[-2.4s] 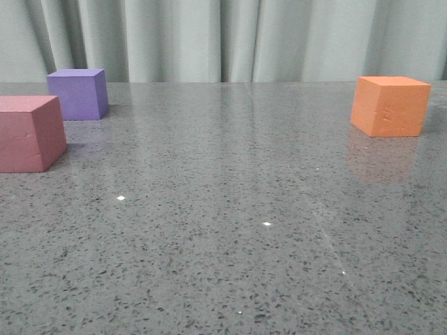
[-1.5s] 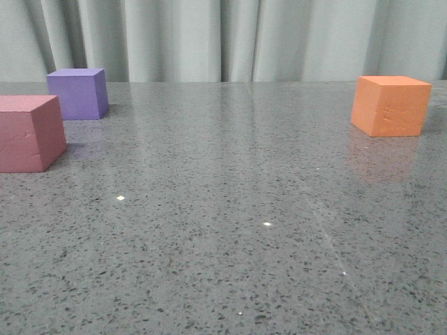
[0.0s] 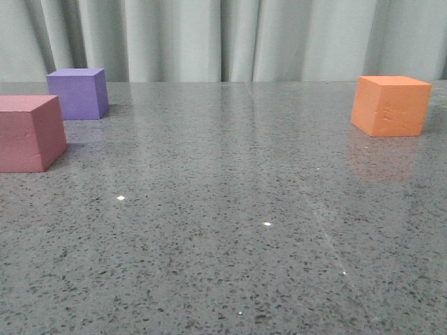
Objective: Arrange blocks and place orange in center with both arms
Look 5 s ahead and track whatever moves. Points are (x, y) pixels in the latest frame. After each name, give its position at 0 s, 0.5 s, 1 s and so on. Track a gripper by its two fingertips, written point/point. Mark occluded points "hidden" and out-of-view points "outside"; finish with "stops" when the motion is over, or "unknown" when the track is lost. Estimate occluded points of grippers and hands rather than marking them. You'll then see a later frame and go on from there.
orange block: (391, 105) (391, 105) (391, 105) (391, 105) (391, 105) (394, 105) (339, 68) (259, 88) (228, 107) (227, 109) (224, 111)
robot's right gripper: outside outside outside (394, 10)/outside (375, 77)/(425, 79) (376, 101)/(414, 103) (325, 64)/(363, 69) (238, 74)/(278, 83) (211, 98)/(250, 107) (208, 99)/(255, 109) (194, 62)/(248, 76)

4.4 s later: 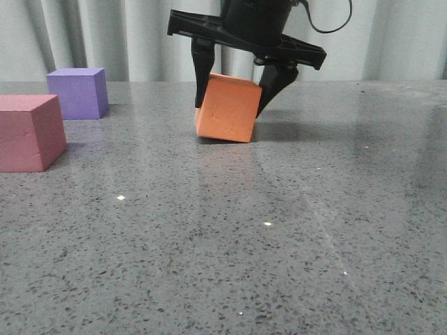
robot's left gripper: outside outside outside outside outside outside outside outside outside (187, 30)/(239, 16) (196, 67)/(245, 57)
robot's right gripper: (210, 98)/(252, 107) (199, 76)/(252, 89) outside/(241, 2) outside (424, 9)/outside outside outside outside outside stops

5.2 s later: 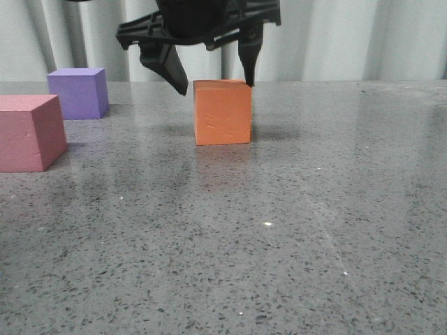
orange block: (223, 112) (222, 112) (199, 89) (151, 29) (91, 22) (54, 46) (47, 70) (53, 79) (59, 92) (53, 104) (54, 104)
robot's left gripper: (195, 83)/(243, 75) (200, 98)/(249, 92) (206, 98)/(238, 95) (166, 23)/(198, 19) outside (49, 27)/(83, 27) (38, 56)/(70, 55) (45, 58)/(76, 56) (50, 75)/(79, 73) (45, 90)/(74, 87) (46, 90)/(76, 87)

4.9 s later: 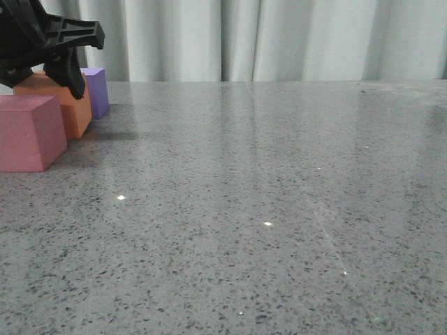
robot's left gripper: (46, 90)/(76, 87) (39, 88)/(88, 84) (21, 61)/(75, 56) outside outside outside outside outside outside outside outside

